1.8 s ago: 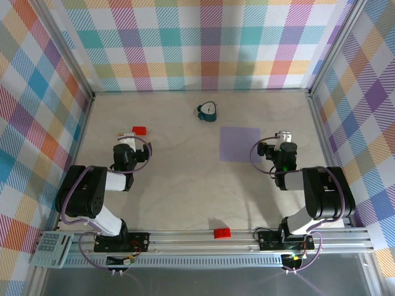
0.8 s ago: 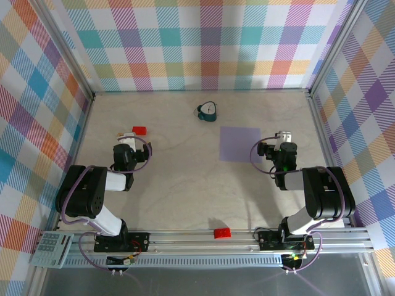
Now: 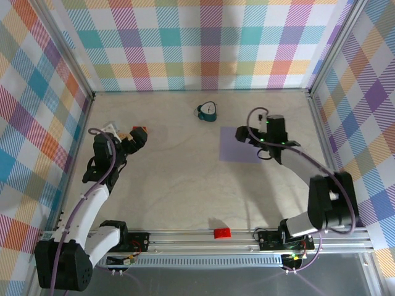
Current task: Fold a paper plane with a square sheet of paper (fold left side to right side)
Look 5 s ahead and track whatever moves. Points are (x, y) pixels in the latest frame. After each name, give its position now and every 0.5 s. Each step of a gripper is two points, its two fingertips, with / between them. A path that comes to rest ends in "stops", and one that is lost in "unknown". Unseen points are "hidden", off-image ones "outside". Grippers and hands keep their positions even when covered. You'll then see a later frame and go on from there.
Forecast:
purple square paper: (241, 144) (240, 145) (222, 165) (210, 174) (210, 174) (210, 174) (210, 173) (213, 170) (218, 165) (223, 159) (214, 157)
robot's left gripper: (125, 140)/(142, 131) (131, 159)/(146, 147) (132, 161)/(147, 149) (137, 163)/(152, 151) (181, 173)/(190, 169) (197, 176)/(204, 173) (196, 176)/(203, 173) (196, 176)/(203, 173) (194, 173)/(202, 169) (168, 153)/(179, 150) (179, 150)/(185, 152)
robot's right gripper: (239, 133)/(257, 137) (218, 146)/(235, 148) (200, 165)/(218, 169) (188, 172)/(206, 176) (218, 155)/(237, 157) (218, 160)/(234, 159) (216, 159)/(231, 158) (210, 168)/(223, 166) (217, 170)/(221, 170) (226, 156)/(228, 157) (216, 153)/(218, 152)

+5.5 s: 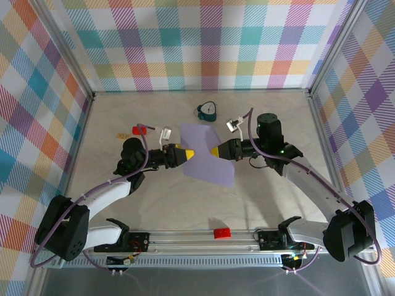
purple square paper: (206, 155) (204, 164) (203, 174) (201, 175) (199, 174) (206, 175) stops
robot's left gripper: (192, 149)/(194, 152) (193, 151)/(194, 151) (190, 169)/(190, 169) (186, 171)/(186, 171) (185, 170)/(187, 169) (194, 164)/(200, 163) (205, 168)/(209, 167) (205, 167)/(206, 167) (205, 167)/(205, 167) (205, 167)/(205, 167) (201, 167)/(205, 167)
robot's right gripper: (212, 152)/(212, 151) (216, 153)/(220, 152) (219, 159)/(229, 160) (220, 171)/(224, 172) (220, 176)/(220, 176) (219, 176)/(219, 176) (218, 176)/(218, 176) (217, 175)/(218, 175) (220, 163)/(224, 165) (210, 169)/(215, 172) (211, 170)/(211, 170)

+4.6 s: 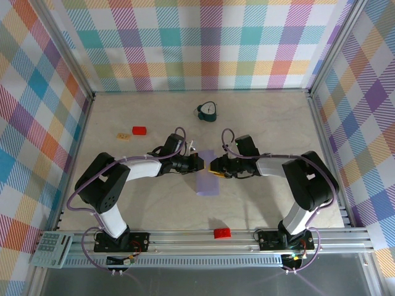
robot's left gripper: (205, 167)/(205, 167) (198, 166)/(204, 165) (194, 170)/(204, 170) stops
robot's right gripper: (209, 170)/(213, 172) (212, 171)/(212, 171) (213, 172)/(214, 172) (213, 172)/(214, 173) (220, 165)/(227, 167) (223, 166)/(230, 168) stops

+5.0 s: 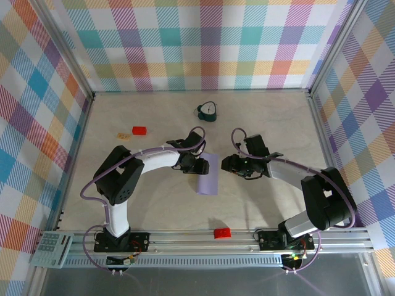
robot's left gripper: (195, 171)/(205, 172) (195, 171)/(205, 172) (195, 171)/(205, 172) (194, 163)/(204, 164) (207, 168)/(208, 169) (201, 173)/(201, 173) (197, 172)/(197, 172) (206, 172)/(206, 172) (204, 176)/(205, 176) stops
robot's right gripper: (222, 168)/(229, 170) (216, 174)/(218, 175) (215, 177)/(215, 177) (215, 177)/(215, 177) (215, 177)/(215, 177) (215, 177)/(215, 177) (215, 177)/(215, 177) (215, 177)/(215, 177) (215, 177)/(215, 177) (213, 175)/(214, 175) (206, 166)/(206, 166)

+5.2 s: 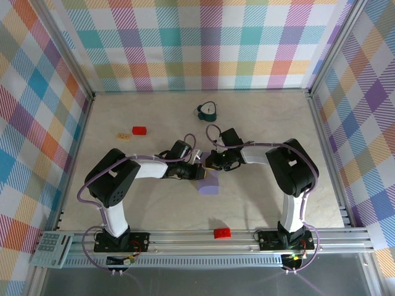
robot's left gripper: (205, 176)/(205, 176) (205, 176)/(205, 176) (201, 189)/(201, 189) (196, 196)/(196, 196) (202, 176)/(202, 176) (201, 178)/(201, 178) (202, 178)/(202, 178) (202, 178)/(202, 178) (202, 177)/(203, 177) (204, 172)/(204, 172) (204, 170)/(204, 170)
robot's right gripper: (206, 167)/(206, 167) (207, 168)/(207, 168) (207, 168)/(207, 168) (207, 168)/(207, 168) (207, 168)/(207, 168) (207, 168)/(208, 168) (212, 173)/(212, 173) (208, 185)/(208, 185) stops

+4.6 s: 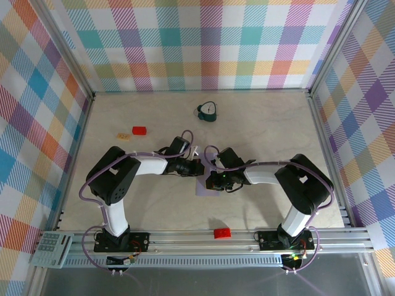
robot's left gripper: (204, 172)/(204, 172) (204, 169)/(204, 169) (202, 157)/(202, 157) (203, 151)/(203, 151) (196, 141)/(196, 141) (196, 159)/(197, 159) (203, 163)/(203, 163) (203, 165)/(203, 165) stops
robot's right gripper: (208, 188)/(208, 188) (209, 187)/(209, 187) (209, 186)/(209, 186) (210, 182)/(210, 182) (209, 183)/(210, 183) (210, 182)/(211, 182) (210, 183)/(211, 183) (211, 174)/(214, 175) (220, 182)/(225, 184) (219, 185)/(223, 186) (218, 178)/(221, 179)

